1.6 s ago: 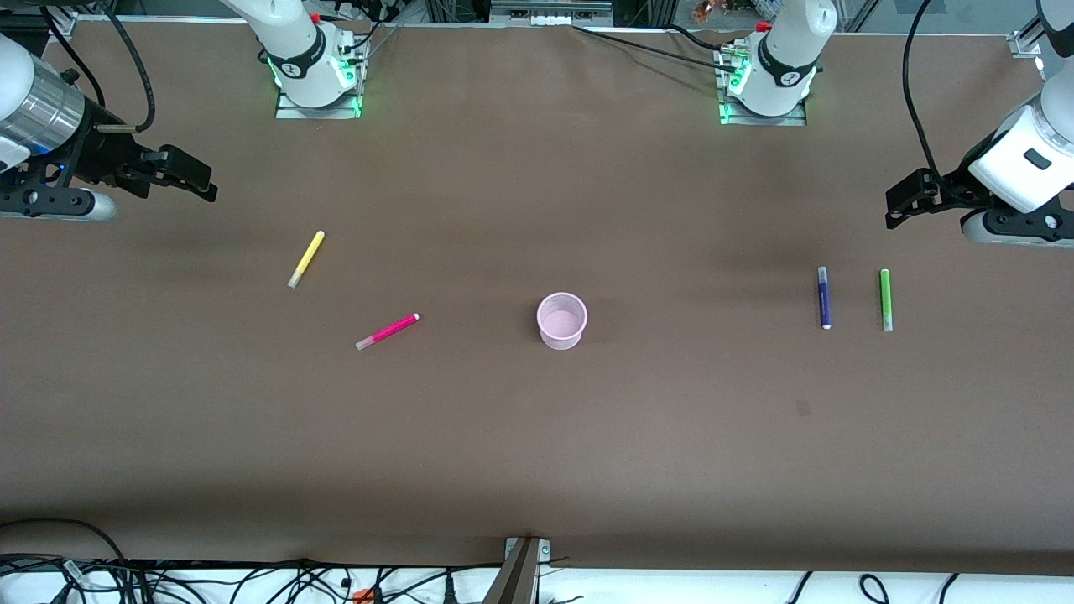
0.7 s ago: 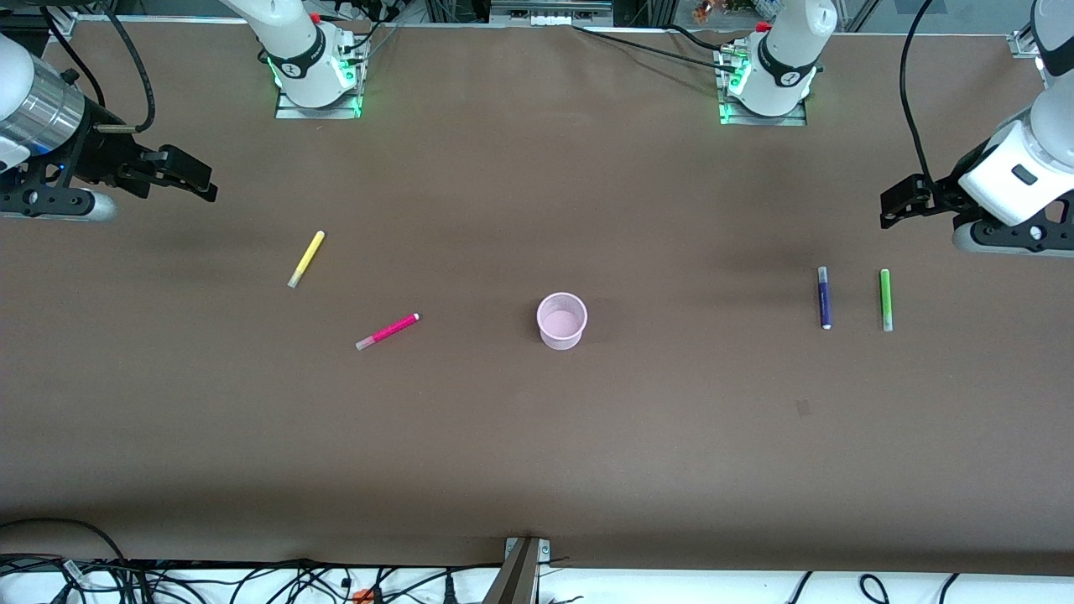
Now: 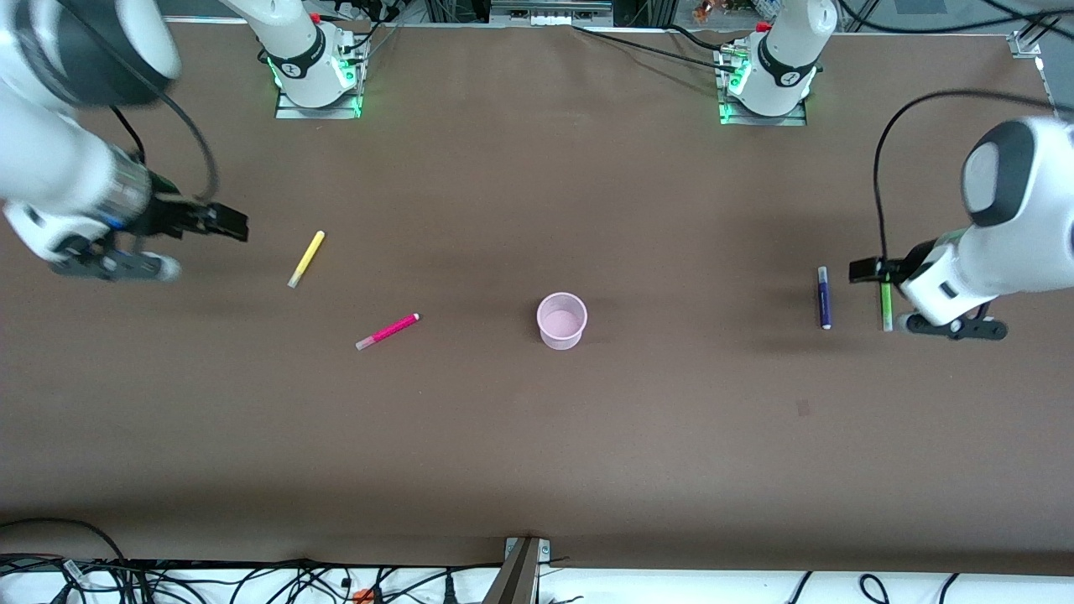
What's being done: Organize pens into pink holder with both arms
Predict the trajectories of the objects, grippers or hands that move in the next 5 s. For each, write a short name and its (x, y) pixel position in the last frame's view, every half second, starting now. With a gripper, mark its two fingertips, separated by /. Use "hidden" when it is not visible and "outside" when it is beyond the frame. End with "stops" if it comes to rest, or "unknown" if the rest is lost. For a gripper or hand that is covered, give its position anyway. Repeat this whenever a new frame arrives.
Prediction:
pink pen: (388, 331) (388, 331) (388, 331) (388, 331) (388, 331) (392, 324) (396, 316) (407, 309) (450, 301) (494, 292) (557, 289)
dark blue pen: (824, 297) (824, 297) (824, 297) (824, 297) (824, 297) (835, 293) (846, 289) (852, 287) (833, 299) (814, 311) (786, 315)
robot's left gripper: (853, 274)/(908, 279) (812, 316)/(860, 324) (800, 326)/(845, 338) (806, 318)/(844, 327) (815, 320)/(827, 322) (813, 316)/(822, 318) (835, 307)/(845, 309) (842, 318)/(852, 320) (844, 323)/(851, 329) (810, 328)/(814, 337) (779, 319)/(780, 329)
robot's right gripper: (182, 231)/(241, 234) (264, 244)/(323, 243) (361, 275)/(397, 304) (392, 295)/(419, 326) (397, 304)/(416, 327) (404, 313)/(412, 323) (406, 314)/(411, 320) (418, 282)/(424, 288) (445, 265)/(450, 272) (489, 267)/(493, 276) (595, 271)/(598, 279)

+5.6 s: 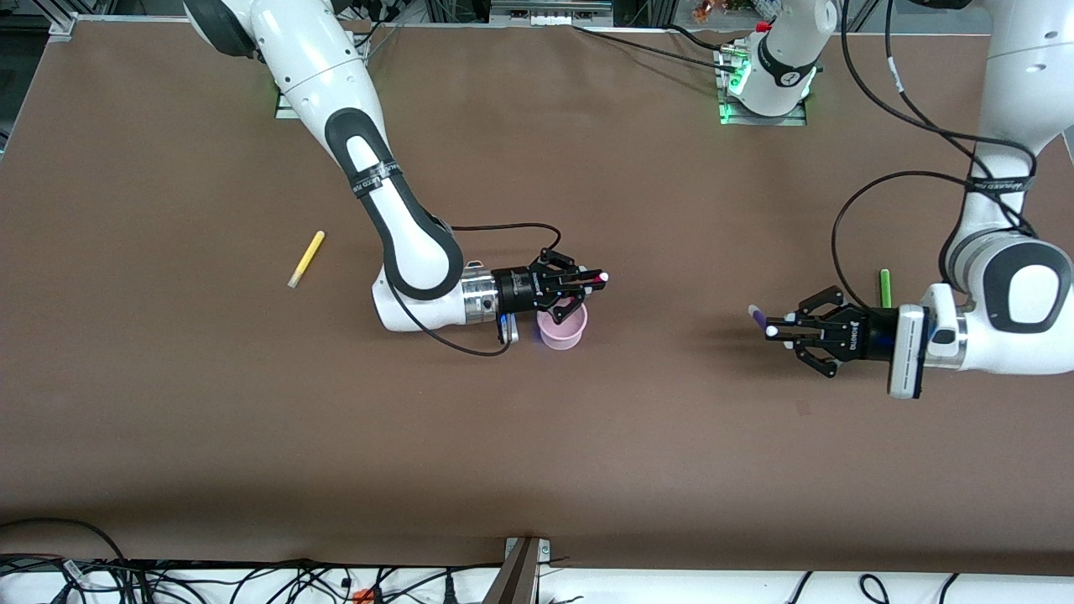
pink pen: (586, 292) (569, 317) stops
dark blue pen: (762, 320) (734, 329) (675, 327) (619, 319) (562, 310) (545, 311) (555, 320) stops
robot's left gripper: (764, 324)/(763, 335) (729, 323)/(728, 334) (667, 319)/(665, 330) (555, 308)/(554, 320) (517, 293)/(517, 303) (528, 298)/(528, 310) (540, 276)/(539, 323) (643, 265)/(646, 318) (746, 270)/(774, 316) (789, 278)/(841, 302) (836, 281)/(902, 302)
robot's right gripper: (600, 275)/(603, 283) (593, 279)/(597, 293) (532, 296)/(549, 335) (364, 299)/(396, 319) (222, 268)/(273, 273) (153, 227)/(215, 225) (138, 231)/(202, 227) (115, 225)/(177, 222) (107, 208)/(173, 203) stops

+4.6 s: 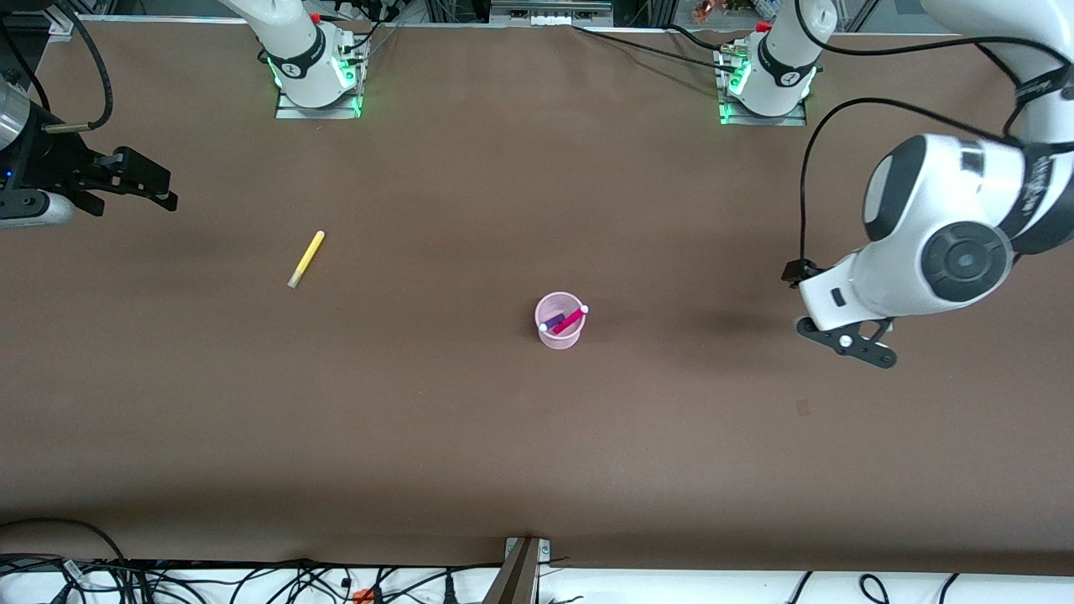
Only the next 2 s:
robot's left gripper: (795, 282)/(849, 304) (858, 268)/(928, 288) (899, 222)/(971, 232) (911, 210)/(982, 214) (908, 223)/(979, 227)

